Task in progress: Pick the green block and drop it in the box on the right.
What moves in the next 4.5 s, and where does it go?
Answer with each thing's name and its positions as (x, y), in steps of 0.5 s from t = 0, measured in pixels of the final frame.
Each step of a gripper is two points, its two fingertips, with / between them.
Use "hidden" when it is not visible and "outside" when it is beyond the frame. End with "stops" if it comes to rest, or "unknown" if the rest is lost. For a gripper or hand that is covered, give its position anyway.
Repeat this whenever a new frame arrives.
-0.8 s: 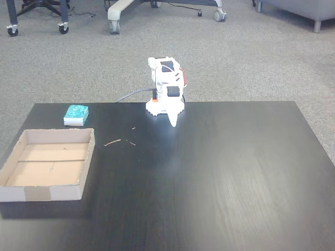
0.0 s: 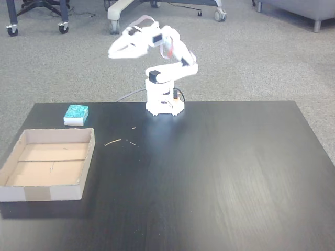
green and white block: (76, 115) (76, 115) (76, 115) (77, 115) (74, 106) (61, 115) (43, 145) (35, 161) stops
white robot gripper: (108, 52)/(109, 56) (84, 101)/(113, 101) (62, 98)/(93, 102) (65, 112)/(91, 113) (63, 105)/(84, 108) (49, 114)/(66, 119) (39, 114)/(60, 129) (115, 120)/(125, 130) (169, 126)/(169, 127) (172, 125)/(172, 127)

